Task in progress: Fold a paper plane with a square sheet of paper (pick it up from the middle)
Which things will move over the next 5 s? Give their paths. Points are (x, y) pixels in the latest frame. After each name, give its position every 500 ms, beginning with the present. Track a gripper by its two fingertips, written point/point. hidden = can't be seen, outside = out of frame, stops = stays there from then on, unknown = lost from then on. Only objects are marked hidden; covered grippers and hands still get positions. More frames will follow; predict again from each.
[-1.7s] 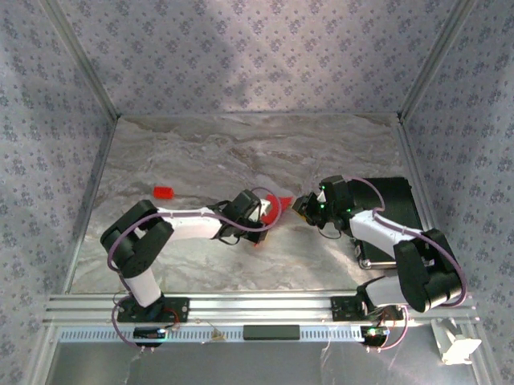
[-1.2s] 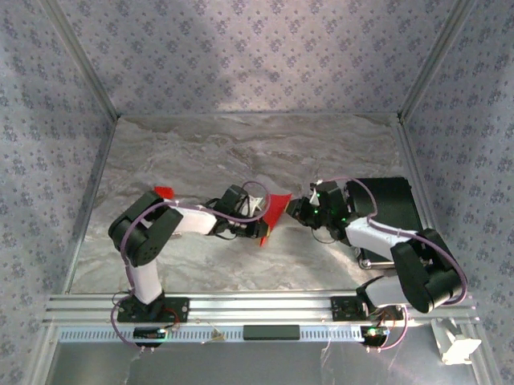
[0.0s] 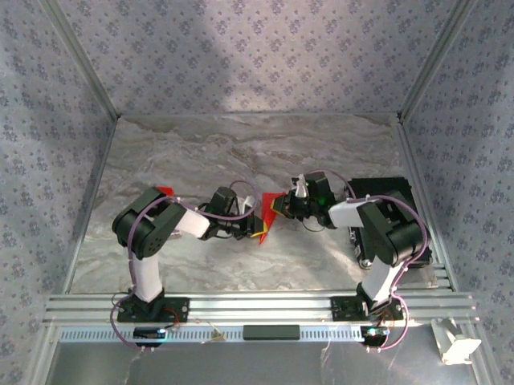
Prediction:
red folded paper: (270, 211) (266, 212) (265, 213) (267, 214) (262, 214) stops
robot's right gripper: (271, 206)/(272, 207) (273, 205)/(274, 206) (273, 208)/(274, 209) (272, 210)/(273, 210) (266, 210)/(266, 211) (265, 213)/(266, 214) (260, 215)/(261, 216) (259, 215)/(260, 216) (258, 215)/(259, 216) (260, 215)/(260, 215) (266, 211)/(266, 211)

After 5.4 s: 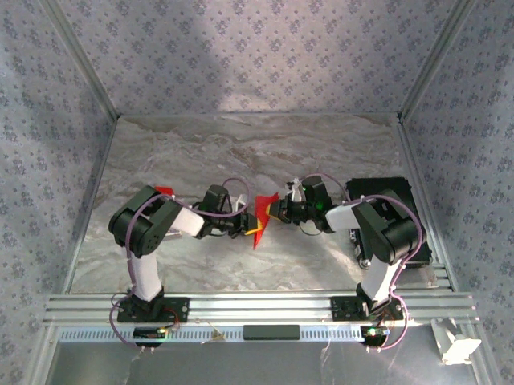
robot's left gripper: (261, 228)/(261, 228) (261, 228)/(261, 228) (261, 228)/(261, 228) (260, 227)/(260, 227) (260, 227)/(260, 227) (256, 229)/(261, 227) (256, 233)/(258, 232) (255, 236)/(258, 235) (256, 240)/(257, 239) stops

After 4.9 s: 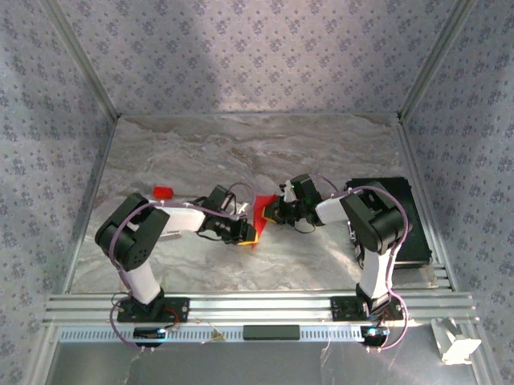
red folded paper: (262, 213) (262, 213) (262, 213) (262, 213) (262, 213) (262, 213) (260, 214) (257, 219) stops
robot's left gripper: (254, 242)/(256, 241) (253, 243)/(254, 243) (251, 244)/(254, 243) (251, 245)/(252, 245) (250, 242)/(252, 241) (265, 227)/(265, 227) (261, 234)/(261, 234) (255, 241)/(255, 241) (253, 243)/(253, 243) (253, 243)/(253, 243) (254, 237)/(256, 237)
robot's right gripper: (263, 215)/(264, 216) (263, 215)/(264, 216) (263, 215)/(264, 216) (263, 215)/(264, 216) (263, 215)/(264, 216) (263, 215)/(264, 216) (263, 215)/(264, 216) (264, 215)/(264, 216) (265, 214)/(266, 214) (254, 221)/(254, 221) (256, 221)/(256, 221)

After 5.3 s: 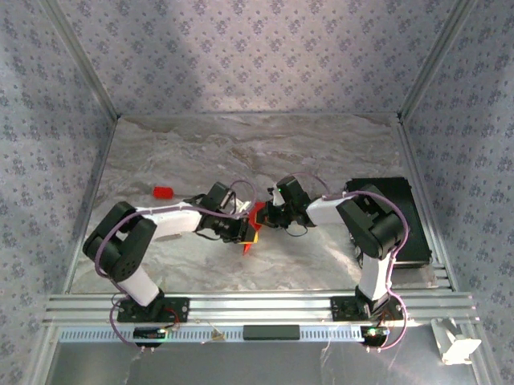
robot's left gripper: (256, 241)/(256, 241) (253, 247)/(253, 247) (248, 249)/(249, 249) (242, 255)/(242, 255) (252, 235)/(252, 235) (252, 244)/(252, 244) (249, 245)/(249, 245) (256, 232)/(256, 232) (254, 236)/(254, 236) stops
robot's right gripper: (256, 221)/(257, 221) (256, 221)/(257, 221) (257, 220)/(257, 220) (257, 220)/(257, 220) (258, 220)/(258, 220) (258, 220)/(258, 220) (258, 220)/(258, 220) (259, 219)/(259, 219) (268, 212)/(269, 212) (257, 222)/(257, 222) (271, 207)/(272, 207)

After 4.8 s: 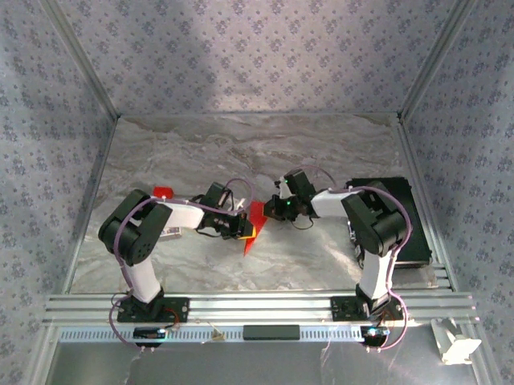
robot's left gripper: (254, 236)/(254, 236) (255, 236)/(255, 236) (255, 236)/(255, 236) (255, 235)/(255, 235) (261, 232)/(261, 232) (255, 244)/(255, 244) (251, 247)/(251, 247) (247, 251)/(247, 251) (242, 228)/(243, 228) (244, 228)/(248, 226) (247, 230)/(251, 228)
robot's right gripper: (264, 213)/(264, 214) (281, 197)/(281, 197) (262, 200)/(262, 200) (261, 213)/(261, 213) (261, 213)/(261, 213) (261, 213)/(261, 213) (262, 212)/(262, 212) (262, 212)/(262, 212) (261, 204)/(263, 205) (271, 219)/(274, 220) (268, 223)/(271, 224)

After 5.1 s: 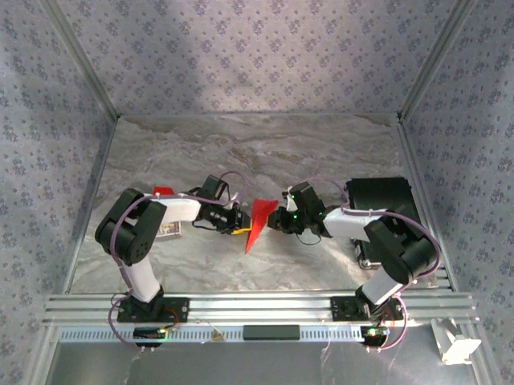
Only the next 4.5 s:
red folded paper: (259, 218) (260, 218) (261, 217) (259, 217) (251, 204) (248, 208) (246, 213) (245, 215) stops
robot's left gripper: (247, 230)/(251, 228) (251, 231)/(255, 230) (254, 233)/(258, 232) (256, 233)/(256, 233) (245, 219)/(245, 219) (239, 227)/(239, 227) (239, 228)/(239, 228) (238, 229)/(240, 230) stops
robot's right gripper: (268, 224)/(271, 225) (266, 233)/(267, 233) (265, 234)/(266, 235) (269, 233)/(270, 233) (278, 226)/(279, 226) stops

